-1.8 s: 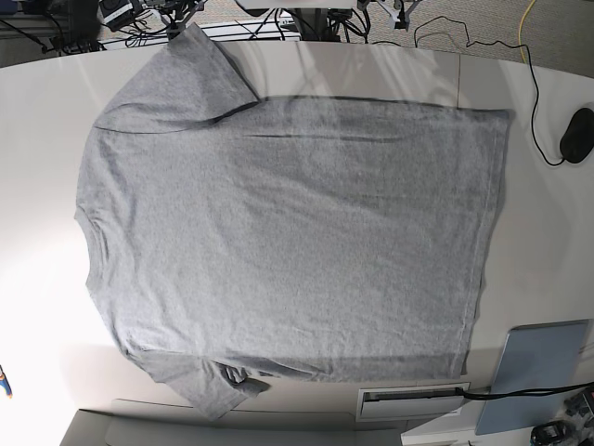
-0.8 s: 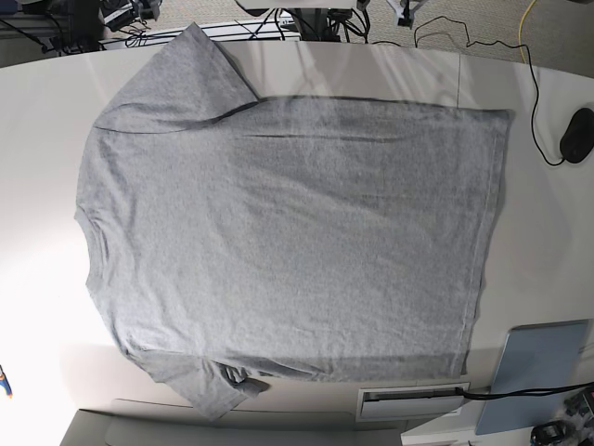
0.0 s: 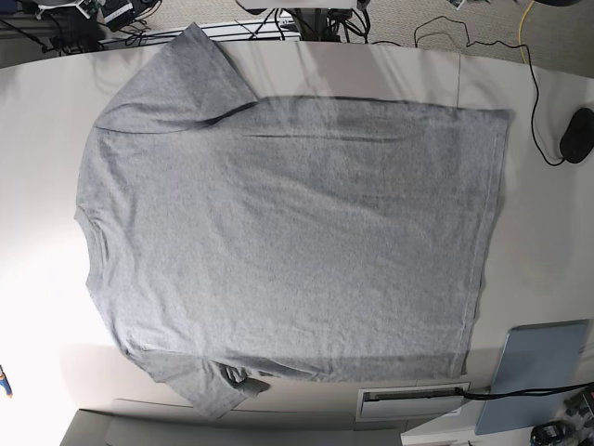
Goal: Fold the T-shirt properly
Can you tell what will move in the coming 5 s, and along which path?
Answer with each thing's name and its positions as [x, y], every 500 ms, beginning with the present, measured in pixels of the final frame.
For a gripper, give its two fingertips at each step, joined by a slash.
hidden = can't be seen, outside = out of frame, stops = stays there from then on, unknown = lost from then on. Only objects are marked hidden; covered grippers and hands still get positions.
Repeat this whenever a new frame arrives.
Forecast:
grey T-shirt: [280, 230] [280, 230] [280, 230] [280, 230] [280, 230] [280, 230] [280, 231] [280, 231] [278, 219] [274, 199] [275, 187]
robot's left gripper: [470, 4]/outside [474, 98]/[462, 78] [496, 142]/[483, 120] [484, 120]/[483, 118] [479, 120]/[478, 118] [480, 121]/[479, 118] [480, 121]/[479, 118] [480, 121]/[479, 118] [478, 121]/[478, 118] [472, 96]/[471, 94] [498, 54]/[497, 52]
robot's right gripper: outside [95, 54]/[82, 71] [94, 69]/[73, 96] [105, 74]/[88, 103] [143, 71]/[134, 100] [138, 68]/[131, 97] [133, 61]/[127, 90] [148, 80]/[140, 109] [139, 104]/[139, 107] [131, 74]/[130, 77] [134, 47]/[133, 49]

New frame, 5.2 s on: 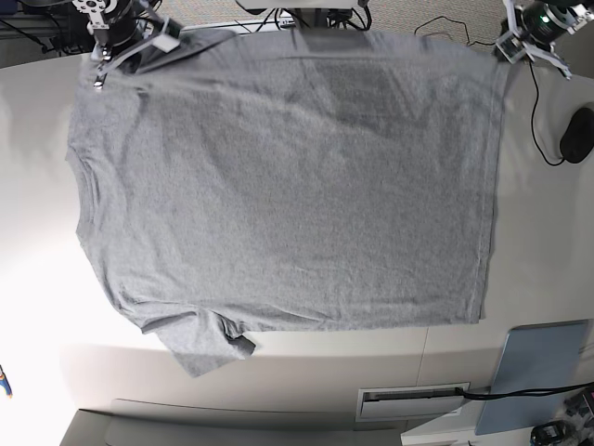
grey T-shirt: [277, 184] [277, 215] [277, 220] [278, 225] stops
robot's left gripper: [501, 64]/[499, 62] [513, 109]/[511, 108] [499, 139]/[497, 138] [502, 167]/[500, 165] [507, 188]/[504, 187] [509, 204]/[506, 203] [506, 197]/[503, 196] [506, 197]/[503, 196] [506, 197]/[503, 196] [506, 197]/[503, 196] [530, 209]/[507, 200]
robot's right gripper: [124, 66]/[123, 68] [116, 130]/[114, 132] [117, 161]/[115, 163] [117, 180]/[116, 182] [134, 181]/[133, 183] [134, 182]/[133, 184] [133, 189]/[132, 191] [133, 191]/[131, 193] [132, 195]/[131, 197] [132, 197]/[130, 199] [121, 203]/[107, 217]

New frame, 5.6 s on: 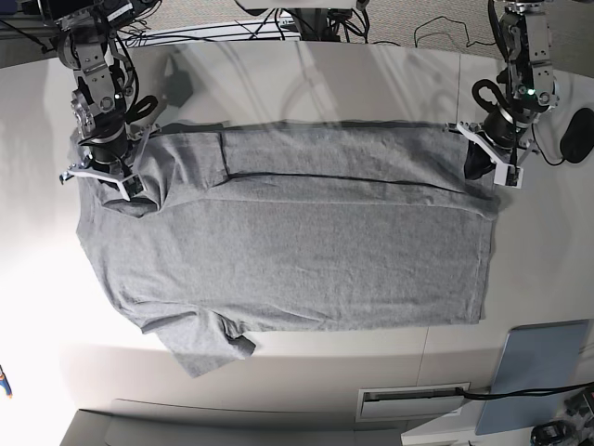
grey T-shirt: [278, 229] [278, 228] [275, 201] [270, 168] [268, 154] stops
robot's left gripper: [473, 179]/[472, 179] [467, 153]/[466, 153] [461, 106]/[460, 105] [451, 71]/[450, 71] [459, 67]/[459, 67] [498, 176]/[477, 171] [506, 234]/[488, 236] [486, 250]/[468, 252] [467, 246]/[465, 246] [454, 244]/[453, 244] [454, 244]/[452, 244]
robot's right gripper: [121, 180]/[120, 180] [120, 157]/[120, 157] [117, 123]/[117, 123] [104, 84]/[104, 85] [104, 80]/[104, 81] [81, 149]/[63, 159] [92, 197]/[70, 205] [92, 194]/[70, 201] [90, 209]/[68, 216] [138, 257]/[119, 263] [138, 272]/[120, 276]

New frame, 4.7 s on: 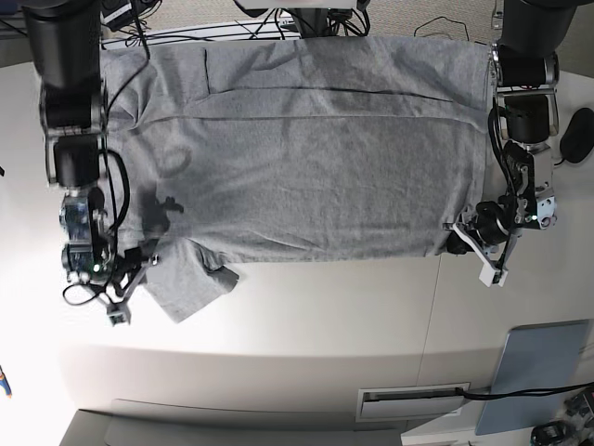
grey T-shirt: [268, 154] [268, 154] [268, 154] [268, 145] [271, 124] [273, 110] [273, 106] stops
robot's left gripper: [454, 244]/[452, 244] [454, 244]/[452, 244] [451, 246]/[449, 246] [468, 234]/[467, 234] [502, 188]/[501, 188] [497, 142]/[495, 142] [496, 136]/[494, 135] [494, 134]/[493, 134] [491, 132]/[490, 132] [491, 121]/[489, 120] [492, 121]/[491, 121]
robot's right gripper: [140, 272]/[122, 276] [139, 261]/[121, 264] [136, 260]/[134, 261] [107, 244]/[106, 244] [90, 203]/[89, 203] [84, 143]/[83, 144] [82, 115]/[81, 115] [82, 113]/[80, 114] [79, 113]/[77, 114] stops

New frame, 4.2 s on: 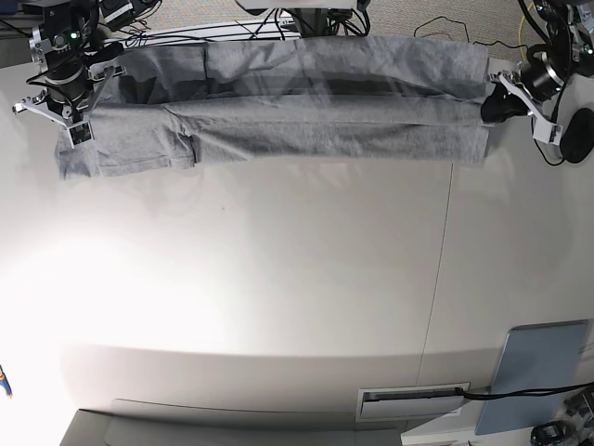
robot's left gripper: [490, 121]/[488, 120] [492, 119]/[490, 119] [492, 121]/[491, 121] [493, 120]/[491, 120] [497, 121]/[488, 119] [506, 122]/[478, 117] stops
robot's right gripper: [79, 113]/[77, 114] [78, 112]/[77, 112] [78, 111]/[76, 111] [84, 105]/[83, 106] [97, 94]/[79, 104] [97, 105]/[78, 114] [99, 146]/[79, 153] [110, 179]/[90, 185] [112, 171]/[93, 175] [117, 168]/[98, 172] [116, 168]/[97, 173]

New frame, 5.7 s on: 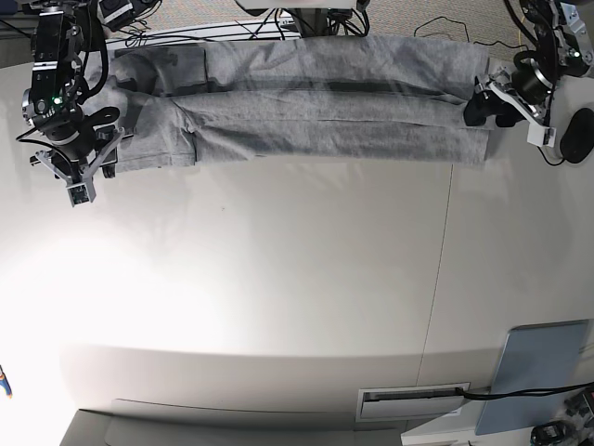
grey T-shirt: [273, 102] [273, 102] [274, 102] [295, 106] [267, 105] [251, 105] [243, 104] stops
robot's left gripper: [502, 126]/[473, 125] [500, 118]/[474, 119] [470, 106]/[465, 106] [506, 126]/[502, 126] [434, 122]/[430, 120] [335, 106]/[331, 104] [310, 113]/[299, 107] [324, 129]/[299, 112] [326, 102]/[325, 102] [267, 168]/[266, 167] [277, 105]/[261, 83]

